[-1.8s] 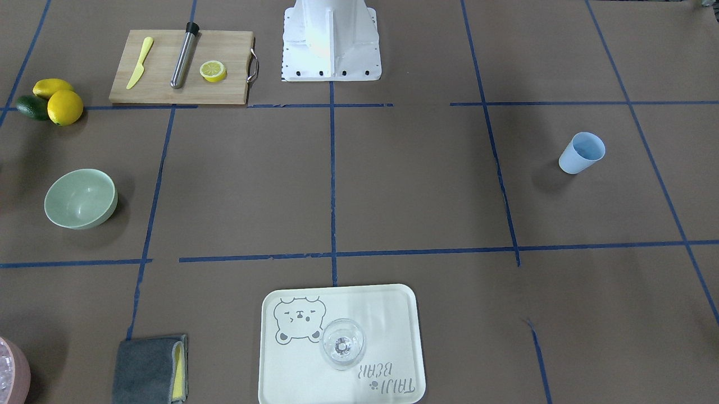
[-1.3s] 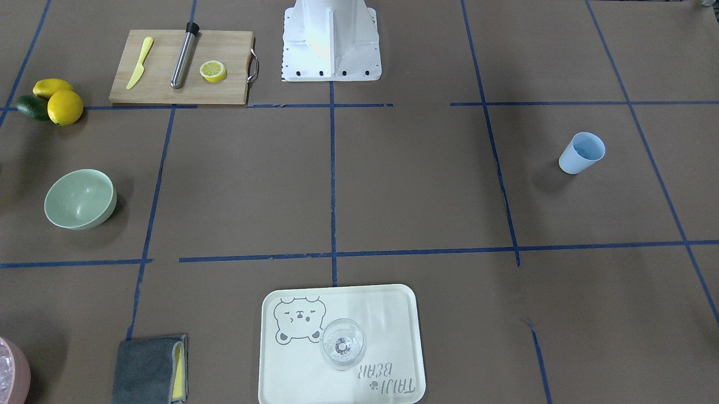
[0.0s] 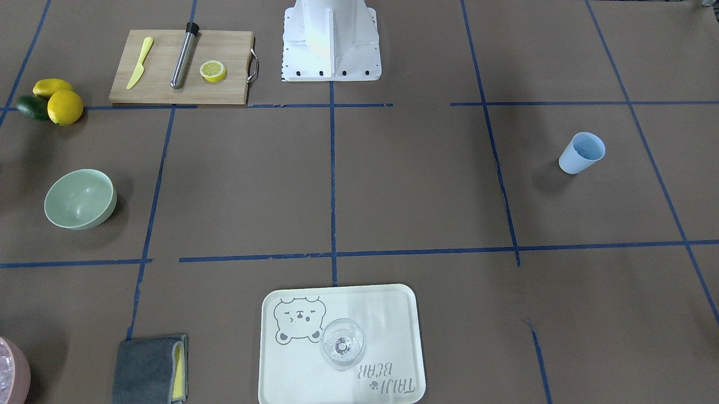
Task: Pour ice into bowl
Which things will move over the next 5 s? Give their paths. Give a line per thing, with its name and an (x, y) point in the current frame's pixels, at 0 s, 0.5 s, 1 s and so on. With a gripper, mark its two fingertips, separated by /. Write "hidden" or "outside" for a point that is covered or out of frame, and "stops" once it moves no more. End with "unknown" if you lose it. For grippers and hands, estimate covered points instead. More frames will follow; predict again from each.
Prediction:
pale green bowl: (81, 199) (81, 199) (81, 199) (81, 199) (84, 197) (124, 190) (195, 181) (253, 180) (309, 182) (365, 183) (377, 183)
robot's left gripper: outside outside outside outside outside outside outside outside outside outside/(697, 124) (698, 155)/(657, 138)
robot's right gripper: outside outside (48, 196)/(7, 201) (74, 202)/(38, 205) (67, 205)/(59, 206) (71, 196)/(69, 196) (166, 188)/(164, 188) (303, 164)/(301, 164) (352, 171)/(350, 170) (356, 178)/(350, 177) (370, 172)/(335, 166)

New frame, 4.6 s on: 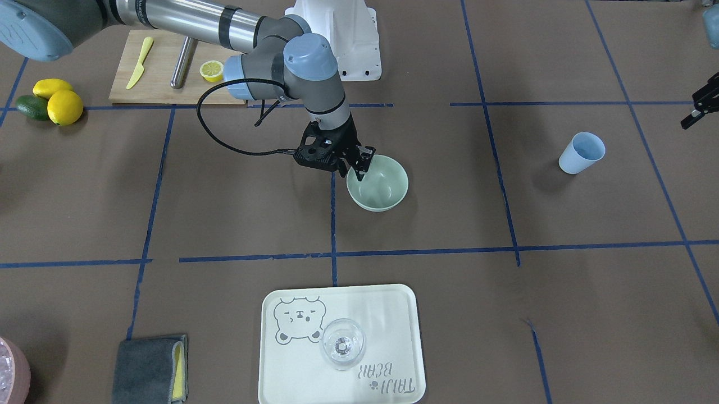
robot's left gripper: outside/(685, 127) (694, 154)/(653, 139) (659, 141)/(620, 134) (635, 124)/(600, 122) (615, 121)/(581, 123) (605, 122)/(571, 124) (601, 132)/(566, 133) (591, 140)/(557, 142) (587, 147)/(553, 149) (596, 152)/(562, 156) (595, 160)/(562, 164)
robot's right gripper: (360, 178)/(347, 175) (361, 171)/(325, 165) (302, 173)/(267, 166) (281, 181)/(246, 173) (278, 181)/(243, 174) (276, 182)/(242, 174) (275, 183)/(241, 175) (274, 184)/(239, 175) stops

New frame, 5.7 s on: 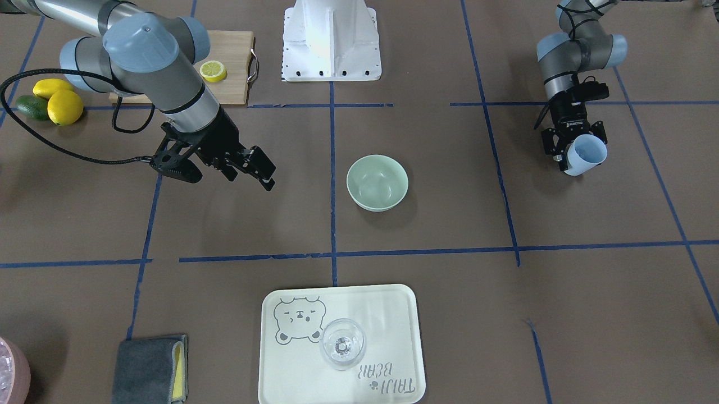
light blue cup: (584, 155) (586, 155) (553, 152) (513, 150) (469, 153) (425, 156) (417, 160) (411, 165) (404, 169) (403, 168) (410, 166)
ice cubes: hidden hidden hidden (513, 150) (468, 153) (423, 156) hidden hidden hidden hidden (376, 191)
robot's left gripper: (597, 165)/(565, 170) (597, 169)/(572, 173) (581, 166)/(554, 167) (517, 165)/(487, 163) (456, 166)/(427, 161) (438, 174)/(412, 171) (426, 175)/(412, 176) (415, 178)/(413, 180) (401, 182)/(409, 184) stops
robot's right gripper: (271, 188)/(236, 179) (271, 187)/(237, 179) (271, 188)/(237, 179) (267, 188)/(233, 179) (246, 188)/(213, 178) stops

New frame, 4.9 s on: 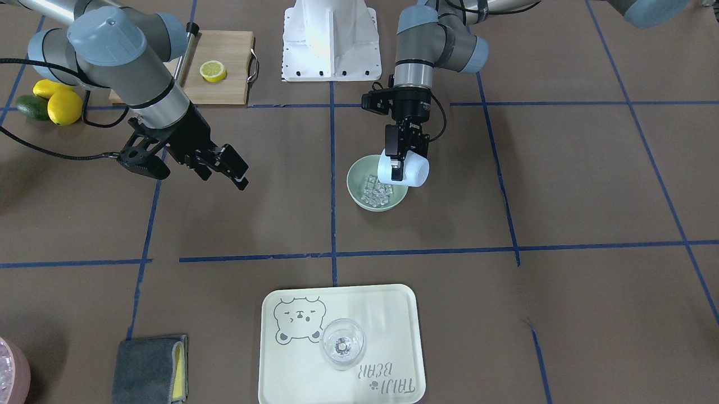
light blue cup: (403, 167) (435, 161) (467, 157) (500, 156) (534, 155) (571, 154) (592, 152) (585, 152) stops
robot's left gripper: (398, 181)/(412, 182) (421, 175)/(420, 177) (486, 170)/(462, 170) (522, 168)/(491, 168) (542, 170)/(514, 169) (580, 170)/(555, 170) (607, 167)/(582, 167) (593, 167)/(569, 167) (589, 168)/(564, 168) (588, 169)/(564, 170) (594, 169)/(570, 170)

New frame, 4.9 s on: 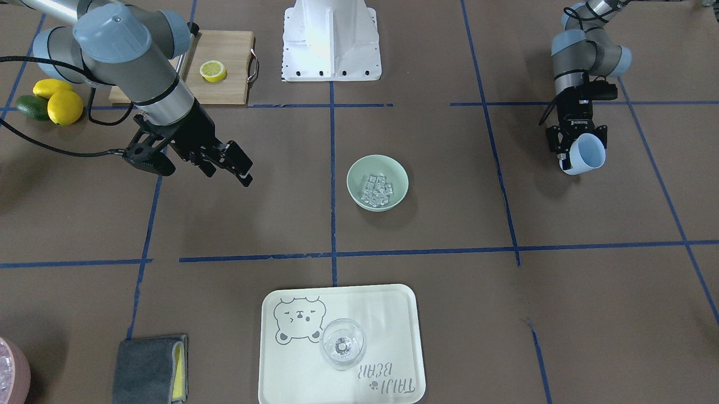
robot's left gripper: (592, 169)/(568, 170) (597, 169)/(573, 170) (599, 169)/(575, 170) (607, 166)/(573, 167) (609, 162)/(575, 163) (606, 155)/(572, 154) (595, 147)/(562, 144) (593, 135)/(559, 129) (598, 119)/(564, 112) (623, 123)/(586, 113) (646, 138)/(606, 125)
robot's right gripper: (248, 184)/(215, 175) (249, 183)/(216, 175) (250, 182)/(217, 174) (250, 182)/(217, 174) (250, 182)/(216, 174) (250, 182)/(217, 174) (251, 182)/(217, 173) (251, 181)/(218, 173) (254, 179)/(220, 171) (278, 169)/(244, 163) (313, 166)/(279, 161)

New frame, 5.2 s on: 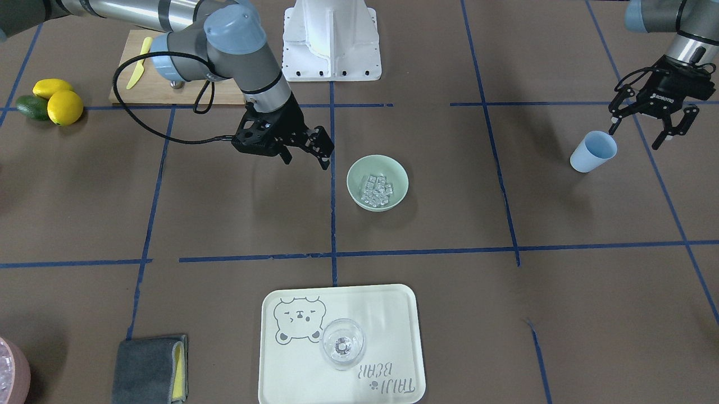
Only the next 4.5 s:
pale green bowl: (377, 183) (377, 183) (377, 183) (378, 183) (377, 183) (347, 176) (250, 173) (150, 170) (91, 170) (80, 172)
ice cubes: (376, 191) (376, 191) (376, 191) (377, 191) (376, 191) (349, 184) (257, 180) (162, 176) (105, 175) (95, 177)
robot's left gripper: (652, 147)/(611, 134) (667, 165)/(625, 152) (676, 166)/(633, 155) stops
robot's right gripper: (325, 167)/(290, 162) (358, 174)/(323, 169) (368, 186)/(333, 181) (363, 188)/(340, 186) (354, 186)/(352, 186) (322, 179)/(320, 179) (230, 179)/(228, 178) (124, 177)/(123, 177) (64, 173)/(62, 173) (61, 177)/(59, 177)

